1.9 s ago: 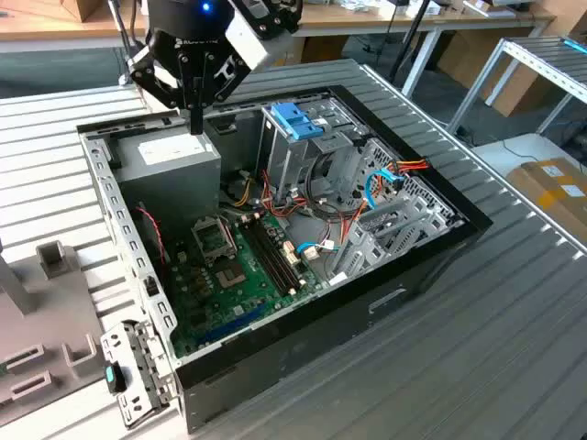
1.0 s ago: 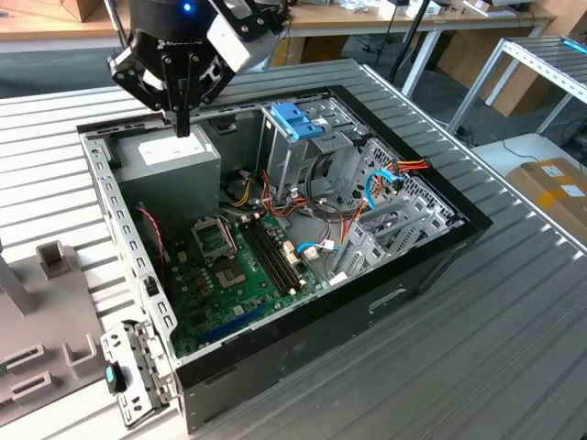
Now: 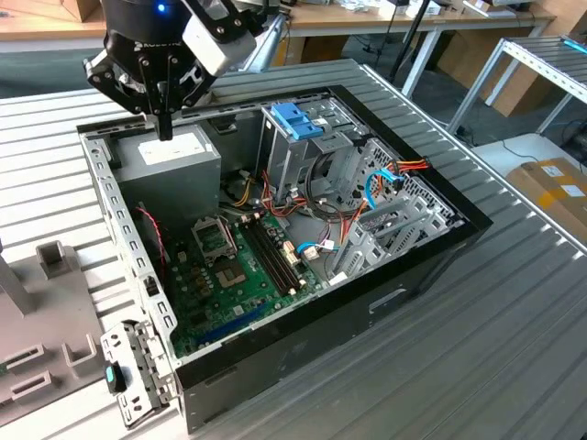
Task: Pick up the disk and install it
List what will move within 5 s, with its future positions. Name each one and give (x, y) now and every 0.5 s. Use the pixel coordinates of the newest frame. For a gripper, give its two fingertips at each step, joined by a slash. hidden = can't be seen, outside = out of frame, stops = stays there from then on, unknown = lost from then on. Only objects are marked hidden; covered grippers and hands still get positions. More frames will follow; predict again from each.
gripper: (167, 140)/(166, 140) (158, 142)/(157, 142) (147, 144)/(146, 144) (136, 147)/(135, 147) (123, 149)/(122, 149) (109, 152)/(109, 152) (93, 156)/(92, 156) (69, 161)/(69, 161) (46, 166)/(45, 166) (23, 170)/(23, 171) (5, 174)/(4, 175)

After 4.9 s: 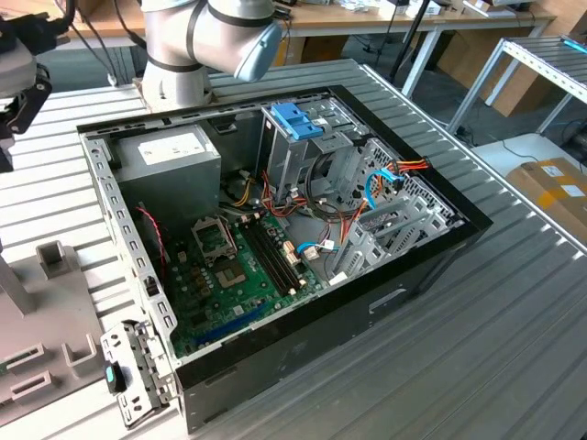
gripper: (8, 174)/(8, 174) outside outside outside outside outside outside outside outside outside outside

